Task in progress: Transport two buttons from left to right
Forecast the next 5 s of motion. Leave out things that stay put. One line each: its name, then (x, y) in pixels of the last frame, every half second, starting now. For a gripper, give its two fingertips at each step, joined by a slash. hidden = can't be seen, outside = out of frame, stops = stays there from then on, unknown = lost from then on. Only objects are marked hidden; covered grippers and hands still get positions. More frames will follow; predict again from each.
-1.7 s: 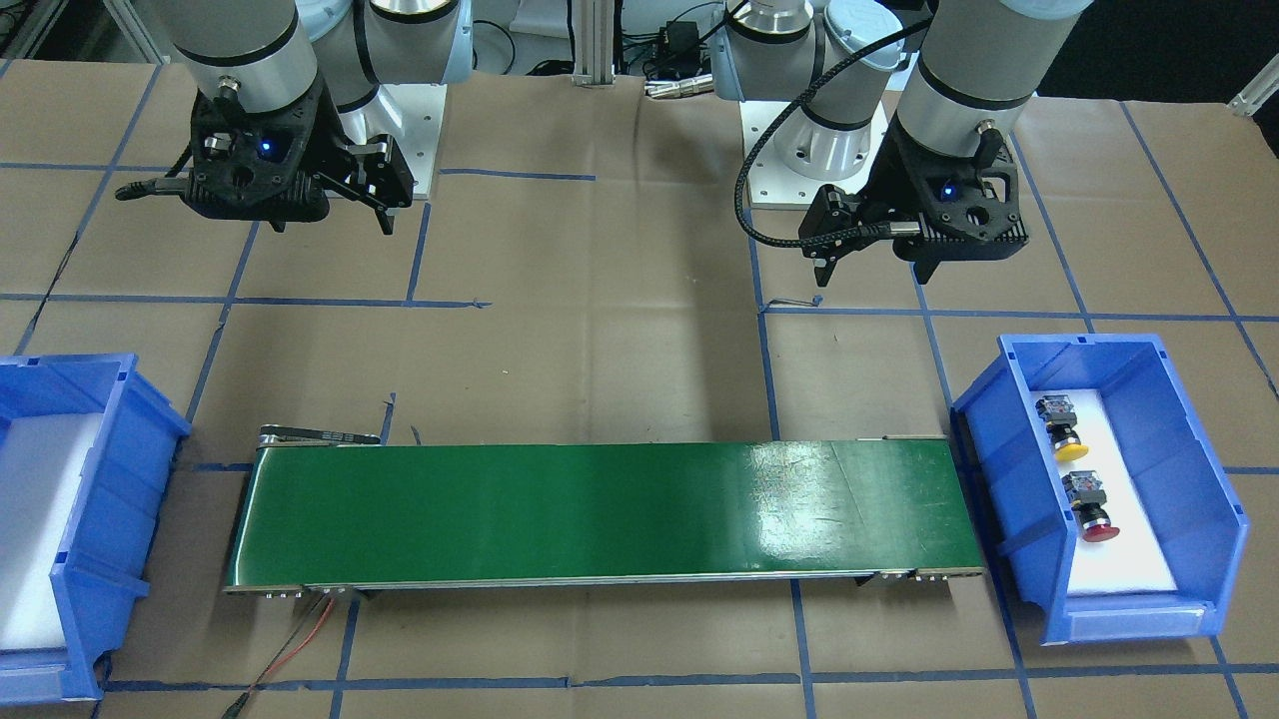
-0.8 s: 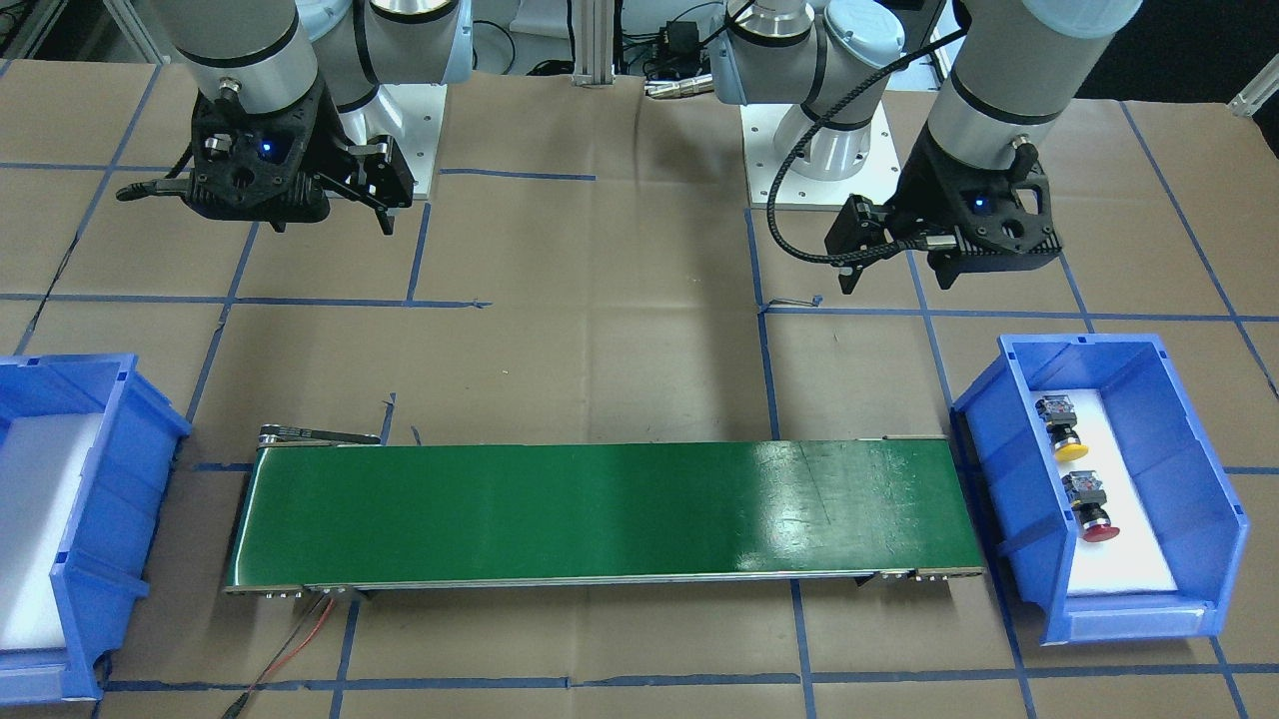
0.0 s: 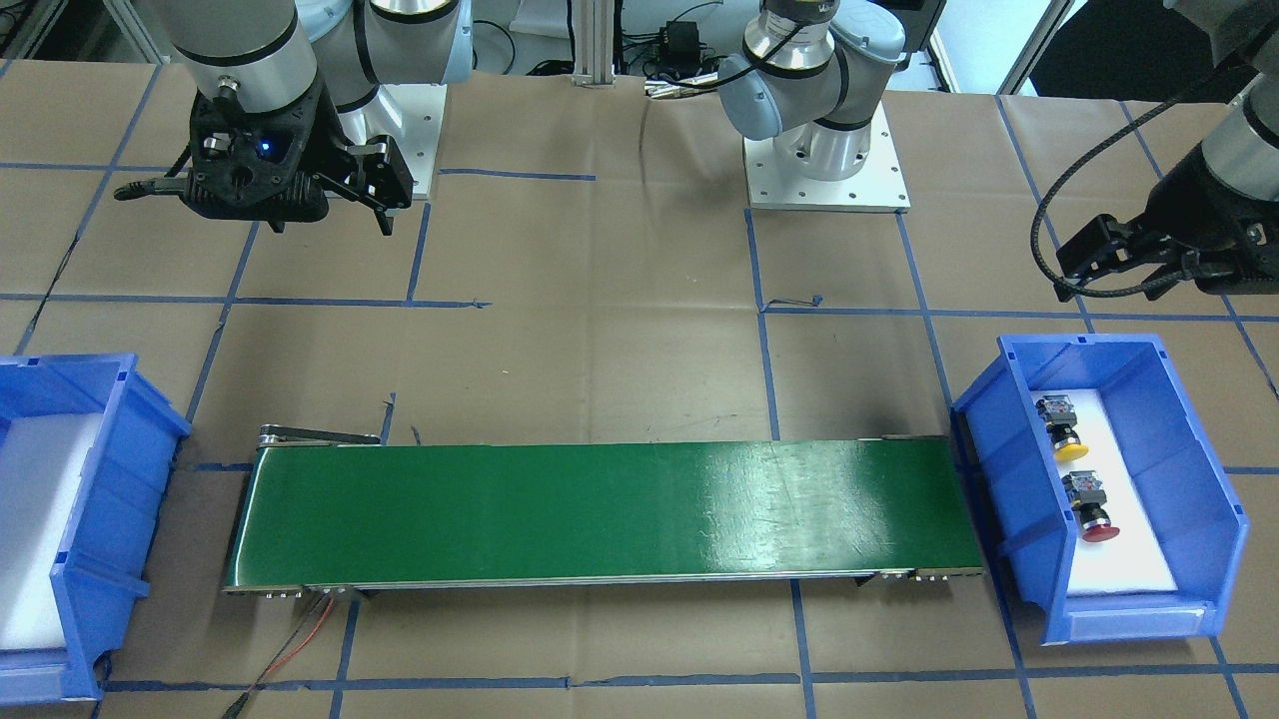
yellow push button: (1063, 427) (1063, 427) (1063, 427) (1063, 427) (1063, 427) (1064, 427) (1068, 427) (1073, 427) (1116, 416) (1150, 394) (1104, 408)
robot's left gripper: (1143, 295)/(1061, 296) (1190, 313)/(1112, 312) (1164, 357)/(1090, 357) (1121, 389)/(1052, 389) (1104, 409)/(1037, 409) (1089, 418)/(1024, 418) (1082, 420)/(1025, 421) (1074, 424)/(1046, 425) (1113, 419)/(1083, 420) (1156, 381)/(1123, 382) (1136, 390)/(1101, 391)

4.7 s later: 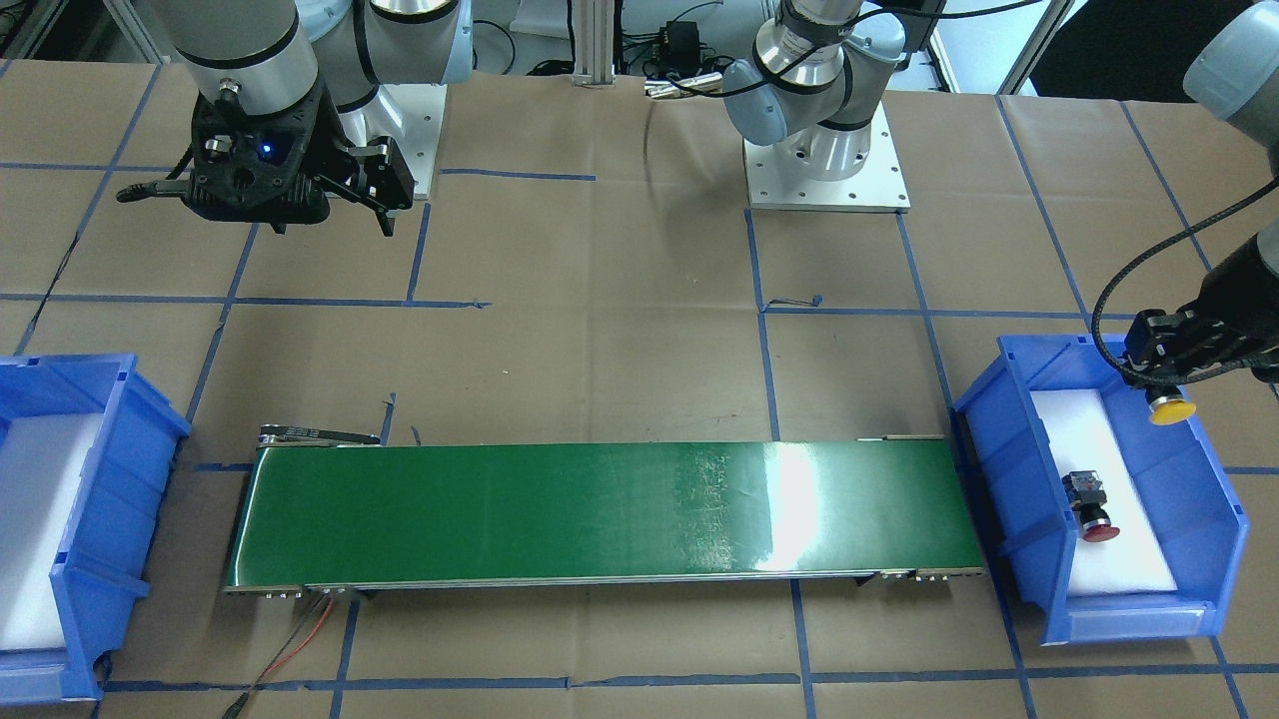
yellow push button: (1161, 385) (1075, 420) (990, 454) (943, 474) (911, 489) (883, 501) (869, 501) (849, 501) (829, 501) (809, 501) (790, 501)
robot's left gripper: (1159, 379)/(1125, 379) (1109, 399)/(1073, 400) (998, 435)/(962, 436) (933, 480)/(900, 480) (904, 493)/(871, 493) (895, 484)/(863, 484) (932, 482)/(861, 484) (976, 449)/(889, 451) (1012, 429)/(921, 429) (1120, 420)/(1032, 419) (1218, 410)/(1135, 408)

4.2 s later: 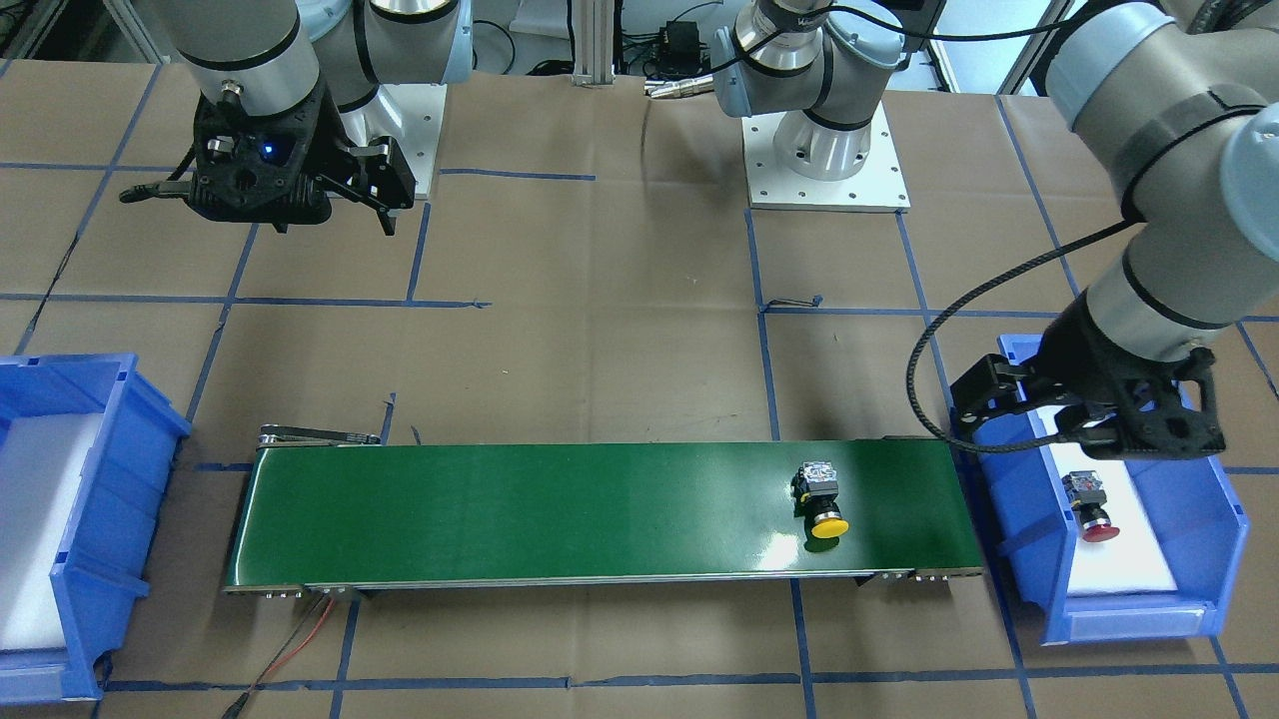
yellow push button: (819, 501) (800, 501) (781, 501) (762, 501) (743, 502) (723, 503) (704, 503) (685, 503) (665, 503) (646, 504) (626, 505)
red push button: (1089, 505) (1089, 505) (1089, 505) (1089, 505) (1089, 505) (1089, 505) (1089, 505) (1092, 505) (1094, 505) (1114, 484) (1137, 457)
robot's left gripper: (1055, 428)/(964, 427) (1181, 415)/(1095, 413) (1212, 417)/(1134, 416) (1199, 453)/(1123, 453) (1174, 490)/(1102, 490) (1134, 498)/(1064, 498) (1120, 499)/(1051, 500) (1109, 503)/(1055, 503) (1102, 506)/(1071, 506) (1128, 503)/(1095, 504) (1178, 447)/(1143, 447)

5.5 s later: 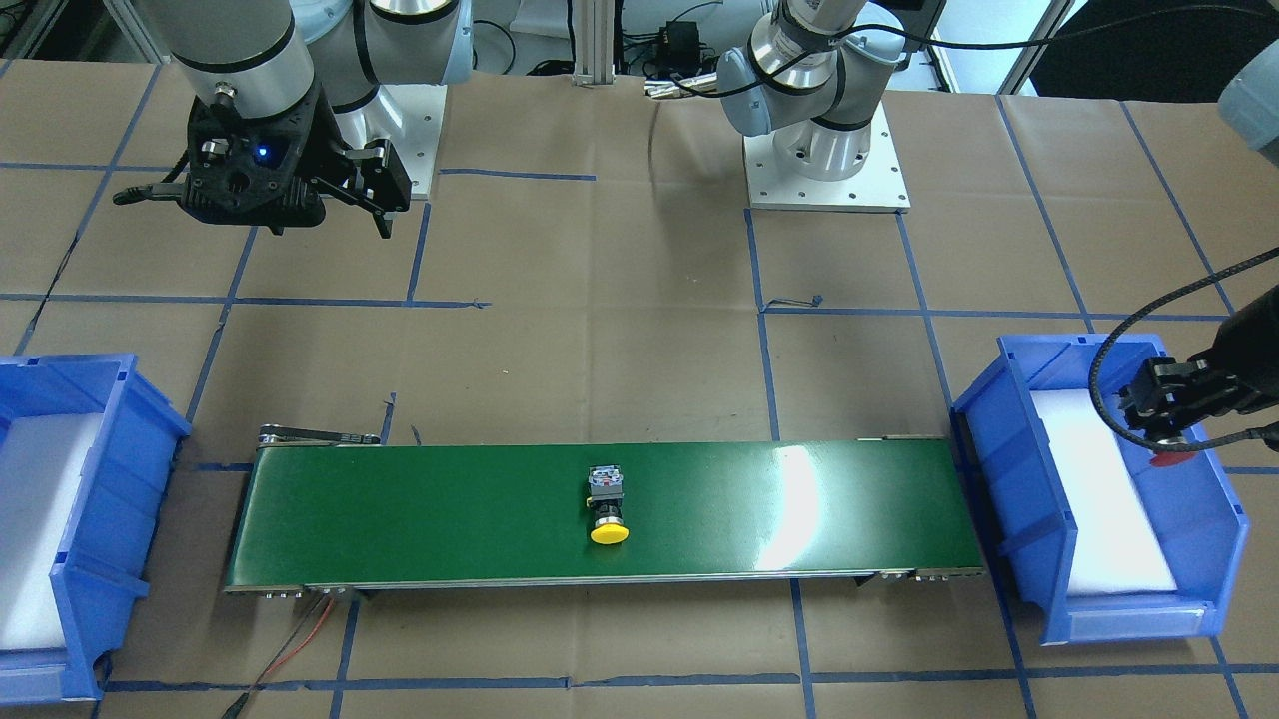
yellow push button: (605, 505) (586, 505) (567, 505) (547, 506) (526, 507) (505, 507) (482, 507) (463, 507) (442, 507) (422, 508) (402, 509)
red push button: (1161, 429) (1062, 445) (965, 460) (945, 473) (925, 487) (905, 500) (884, 503) (867, 503) (847, 503) (829, 503) (810, 503)
robot's left gripper: (1170, 421)/(1131, 421) (1052, 437)/(1012, 437) (977, 449)/(939, 449) (945, 477)/(910, 476) (932, 495)/(898, 493) (937, 498)/(890, 495) (976, 490)/(893, 486) (975, 400)/(889, 400) (922, 309)/(834, 313) (915, 298)/(827, 302) (923, 296)/(833, 301)
robot's right gripper: (383, 235)/(286, 232) (370, 238)/(271, 233) (362, 256)/(259, 251) (371, 324)/(270, 320) (368, 336)/(266, 331) (370, 340)/(268, 335) (373, 345)/(272, 341) (383, 398)/(287, 394) (390, 472)/(296, 469) (430, 498)/(342, 499) (440, 514)/(358, 514)

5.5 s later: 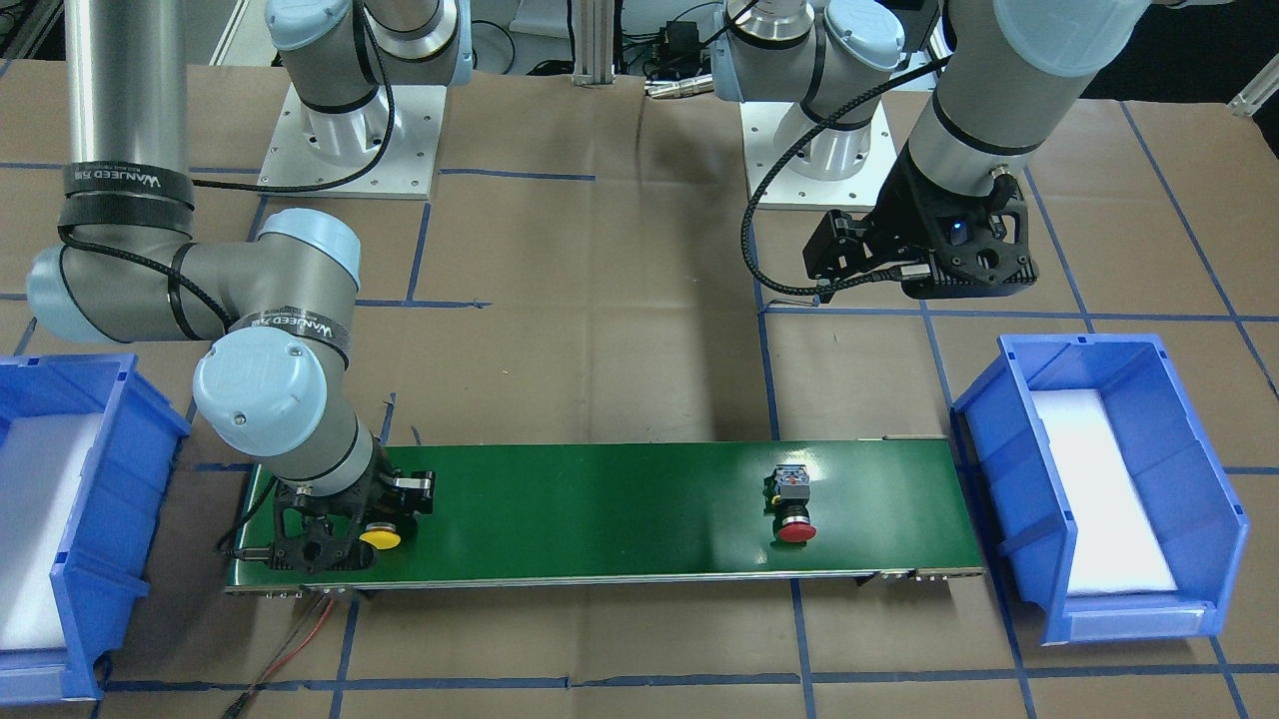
yellow push button: (382, 509) (350, 493) hidden hidden hidden (38, 461) (46, 463) (59, 465) stops
red push button: (791, 503) (774, 505) (755, 505) (737, 505) (719, 505) (700, 505) (682, 506) (665, 507) (648, 507) (632, 507) (615, 507)
robot's right gripper: (421, 514)/(354, 513) (381, 494)/(343, 493) (176, 466)/(129, 467) outside (21, 453)/outside (59, 463)/(19, 462) (72, 468)/(33, 467) (85, 466)/(47, 466) (88, 469)/(33, 468) (39, 439)/outside outside

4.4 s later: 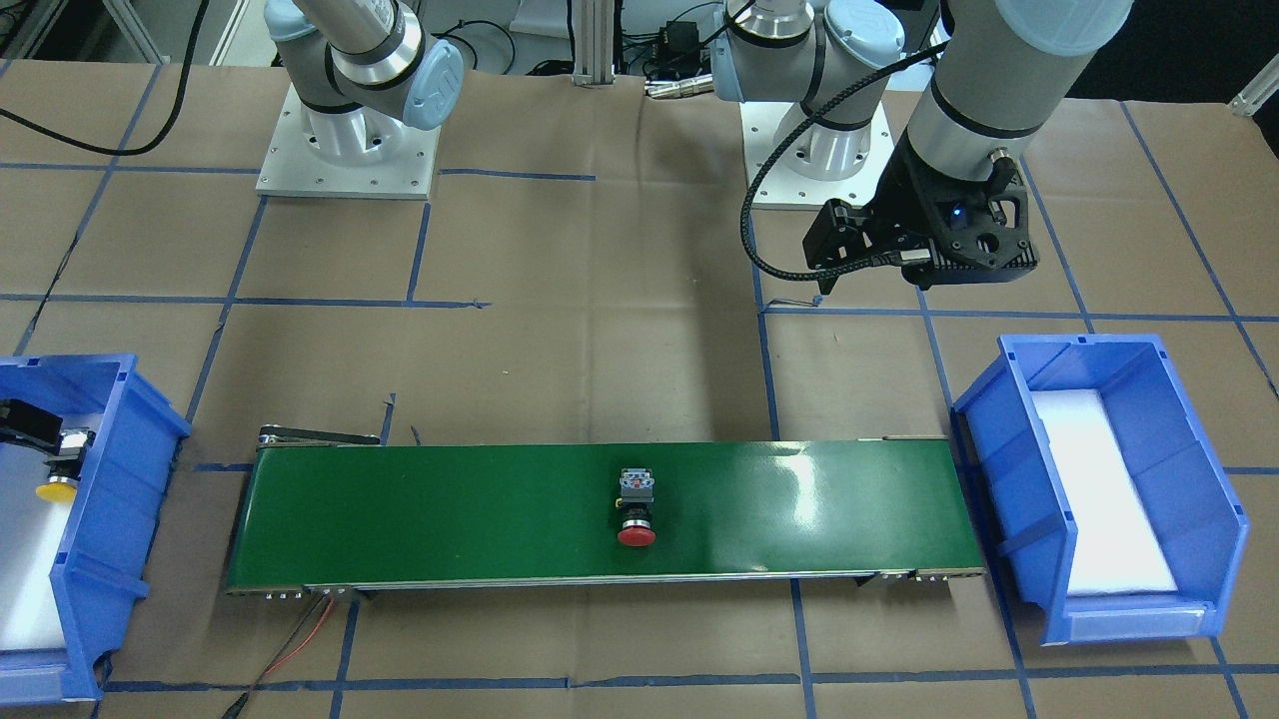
red push button: (636, 507) (619, 507) (602, 507) (584, 507) (566, 509) (547, 509) (528, 509) (509, 509) (490, 510) (471, 511) (454, 511)
robot's right gripper: (54, 452)/outside outside (48, 414)/outside (230, 411)/(116, 401) (284, 401)/(173, 389) (287, 397)/(177, 385) (288, 398)/(178, 386) (291, 400)/(183, 388) (332, 402)/(234, 394) (383, 439)/(295, 437) (391, 475)/(306, 473)

